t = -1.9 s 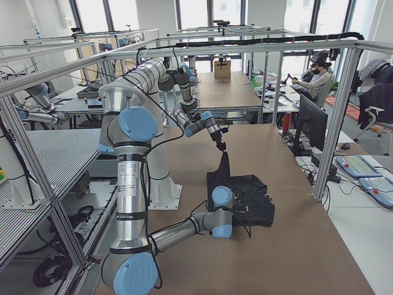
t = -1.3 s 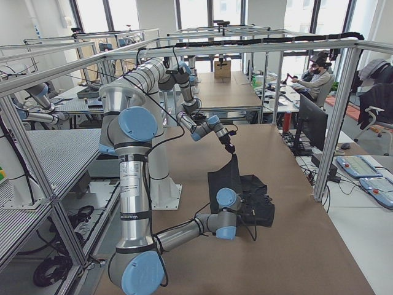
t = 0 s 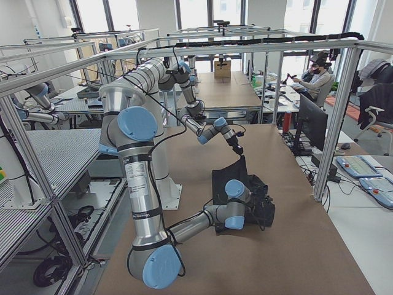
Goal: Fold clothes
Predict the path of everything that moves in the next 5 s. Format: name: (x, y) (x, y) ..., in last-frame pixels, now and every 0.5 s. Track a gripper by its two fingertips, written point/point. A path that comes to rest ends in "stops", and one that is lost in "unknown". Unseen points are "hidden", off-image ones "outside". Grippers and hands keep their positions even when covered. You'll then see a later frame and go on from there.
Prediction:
left gripper: (250, 210)/(249, 209) (253, 212)/(251, 211) (255, 214)/(254, 213) (258, 216)/(256, 215) (257, 216)/(257, 213) (256, 215)/(257, 211) (254, 215)/(258, 209) (245, 219)/(245, 213) (234, 224)/(230, 218) (229, 226)/(223, 221) (225, 227)/(219, 223)
right gripper: (240, 155)/(242, 155) (242, 156)/(244, 155) (244, 156)/(246, 156) (247, 157)/(249, 156) (247, 157)/(250, 156) stops

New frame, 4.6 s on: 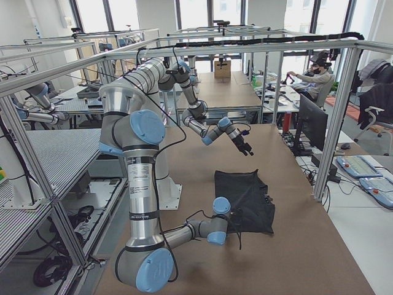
black shirt: (244, 203) (244, 203) (244, 203) (244, 203) (240, 203) (231, 203) (222, 203) stops
left gripper: (228, 227)/(222, 222) (225, 227)/(219, 223) (221, 227)/(216, 224) (219, 226)/(217, 225) (214, 223)/(213, 222) (206, 216)/(204, 216) (197, 210)/(196, 209) (198, 210)/(194, 208) (201, 211)/(195, 207) (208, 209)/(202, 206) (214, 208)/(209, 205)
right gripper: (246, 155)/(253, 155) (246, 156)/(253, 155) (246, 156)/(253, 155) (246, 156)/(253, 155) (246, 156)/(253, 155) (246, 156)/(253, 155) (246, 156)/(252, 155) (245, 156)/(252, 155) (243, 157)/(249, 157) (234, 161)/(240, 161) (226, 166)/(232, 166)

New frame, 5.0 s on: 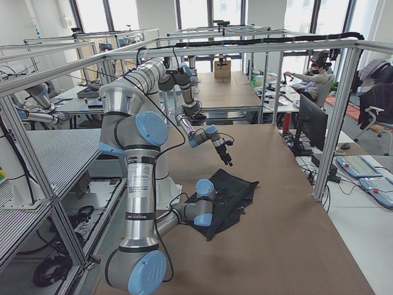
black shirt: (220, 203) (220, 203) (220, 203) (220, 203) (220, 203) (222, 202) (225, 200) (231, 199) (238, 200) (244, 201) (243, 201)
right gripper: (227, 165)/(232, 166) (222, 168)/(226, 167) (217, 170)/(220, 168) (217, 170)/(220, 168) (217, 170)/(219, 169) (220, 169)/(222, 168) (226, 167)/(228, 166) (239, 169)/(241, 168) (255, 174)/(257, 172) (269, 176)/(271, 175) (271, 172)/(277, 173)

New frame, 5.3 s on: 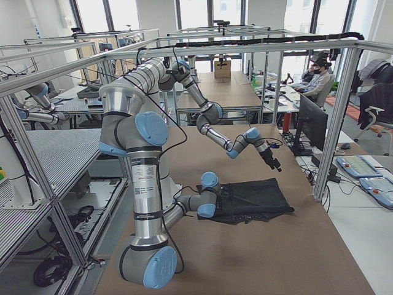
left gripper: (222, 204)/(218, 200) (233, 201)/(233, 197) (244, 199)/(248, 195) (259, 201)/(263, 198) (269, 203)/(272, 201) (274, 206)/(277, 204) (278, 209)/(281, 207) (281, 212)/(284, 210) (283, 215)/(285, 214) (285, 214)/(287, 214) (288, 214)/(289, 213)
right gripper: (273, 170)/(281, 171) (263, 162)/(269, 163) (254, 155)/(258, 155) stops

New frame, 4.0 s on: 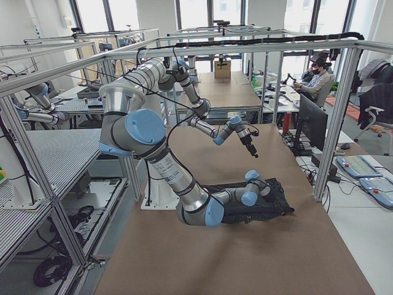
left gripper: (283, 215)/(285, 214) (285, 214)/(287, 214) (288, 214)/(289, 213) (288, 213)/(289, 212) (277, 213)/(280, 210) (275, 219)/(277, 217) (272, 223)/(275, 222) (266, 220)/(269, 219) (260, 217)/(263, 216) (254, 215)/(257, 213) (258, 222)/(261, 220)

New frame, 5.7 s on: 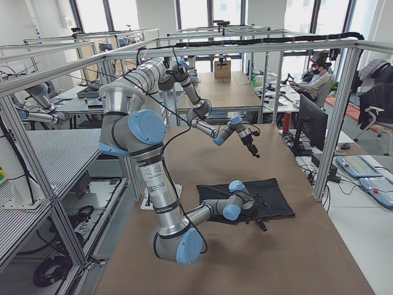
left gripper: (264, 231)/(266, 230) (257, 223)/(260, 221) (250, 219)/(253, 217) (245, 223)/(247, 221) (239, 221)/(242, 219) (235, 211)/(238, 209) (230, 203)/(233, 201) (225, 209)/(228, 206) (220, 213)/(224, 211) stops

